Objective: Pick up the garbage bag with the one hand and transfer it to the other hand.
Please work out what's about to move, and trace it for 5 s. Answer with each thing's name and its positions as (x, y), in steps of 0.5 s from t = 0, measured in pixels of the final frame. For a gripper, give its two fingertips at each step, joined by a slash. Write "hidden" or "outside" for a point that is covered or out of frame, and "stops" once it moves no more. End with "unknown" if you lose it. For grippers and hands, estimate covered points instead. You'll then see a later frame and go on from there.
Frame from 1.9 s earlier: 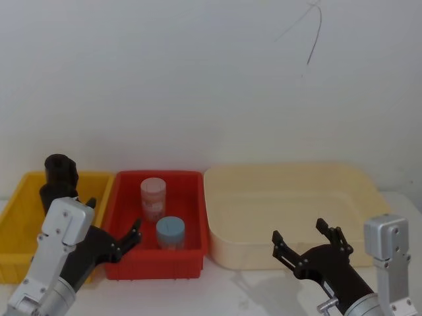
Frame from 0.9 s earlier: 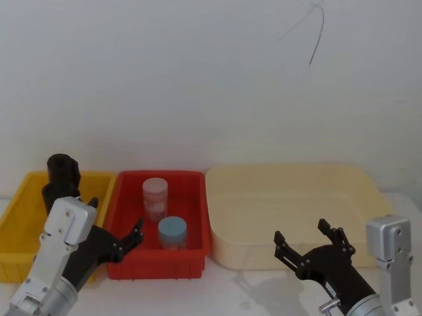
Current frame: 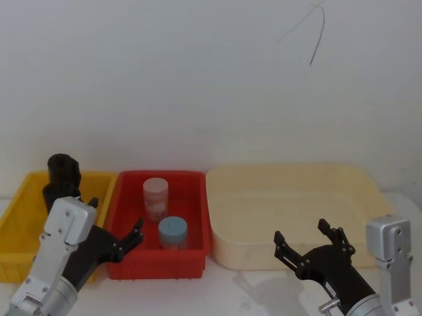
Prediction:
black garbage bag roll: (65, 223) (65, 223) (65, 223) (65, 223) (65, 223) (65, 223) (65, 223) (72, 223) (77, 224) (70, 223) (56, 207)
robot's left gripper: (101, 199)/(143, 220) (96, 203)/(140, 224) (74, 208)/(120, 226) (47, 212)/(94, 229) (28, 212)/(75, 227) (26, 204)/(71, 219) (39, 200)/(80, 216) (62, 198)/(97, 214) (87, 202)/(105, 213) (80, 206)/(95, 216) (68, 186)/(82, 197)

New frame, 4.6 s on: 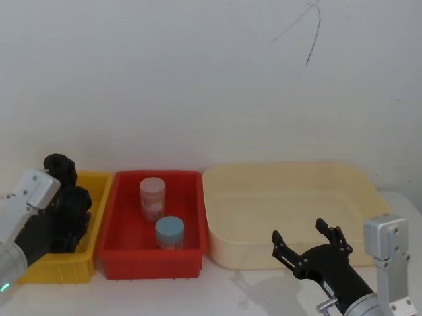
black garbage bag roll: (68, 223) (53, 203) (67, 170) (116, 149) (158, 142) (182, 147) (206, 151) (230, 156) (233, 159) (235, 160) (243, 155)
robot's left gripper: (78, 204)/(93, 214) (66, 180)/(80, 191) (77, 149)/(92, 159) (127, 127)/(141, 135) (168, 121)/(182, 130) (207, 129)/(220, 138) (226, 135)/(239, 144) (243, 137)/(255, 146) (249, 139)/(260, 149) (251, 140)/(264, 150) (242, 134)/(268, 156)
robot's right gripper: (277, 232)/(319, 219) (277, 232)/(319, 219) (277, 232)/(319, 219) (263, 221)/(304, 204) (231, 204)/(267, 179) (210, 192)/(245, 164) (198, 188)/(232, 160) (196, 185)/(230, 160) (199, 177)/(225, 162) (204, 174)/(221, 164) (215, 168)/(233, 160)

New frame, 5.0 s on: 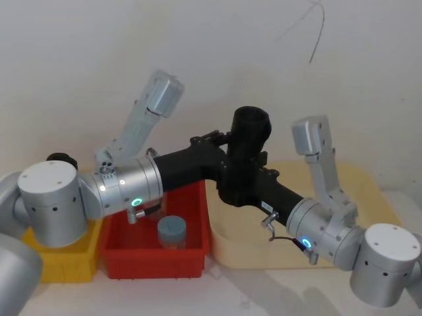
black garbage bag roll: (243, 155) (259, 152) (269, 166) (265, 211) stops
robot's left gripper: (242, 134)/(268, 156) (215, 130)/(246, 154) (178, 130)/(212, 152) (154, 133)/(191, 155) (148, 134)/(185, 155) (141, 139)/(178, 160) (117, 154)/(156, 173) (109, 160)/(148, 179) (106, 161)/(146, 181) stops
robot's right gripper: (215, 168)/(233, 160) (233, 161)/(251, 155) (246, 168)/(264, 161) (245, 173)/(275, 162) (249, 165)/(284, 154) (238, 146)/(275, 133) (196, 166)/(233, 149) (169, 179)/(206, 161) (147, 199)/(184, 178) (131, 214)/(167, 190) (132, 228)/(166, 203)

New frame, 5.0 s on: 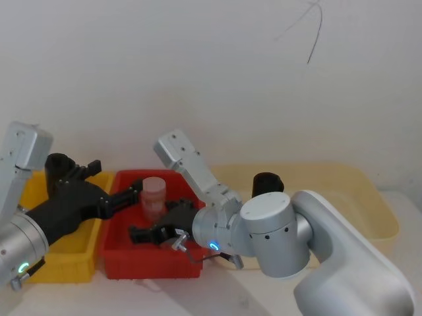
clear jar with blue lid: (171, 236) (171, 236) (171, 236) (171, 236) (171, 236) (171, 234) (170, 221) (176, 184) (197, 152) (232, 182) (248, 211)
robot's right gripper: (132, 228)/(166, 203) (139, 223)/(173, 200) (146, 225)/(178, 202) (150, 228)/(182, 205) (151, 237)/(182, 214) (151, 234)/(176, 217) (152, 221)/(174, 207) (155, 180)/(179, 169) (185, 133)/(209, 126) (203, 118)/(237, 109) (215, 109)/(254, 99)

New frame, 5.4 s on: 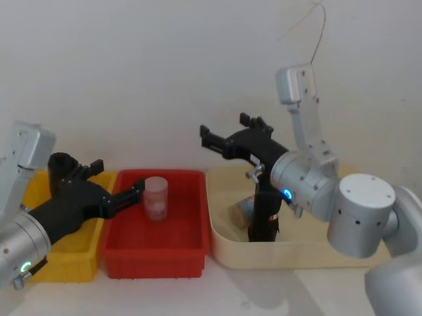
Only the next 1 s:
robot's right gripper: (201, 127)/(239, 114) (179, 161)/(217, 144) (171, 172)/(209, 155)

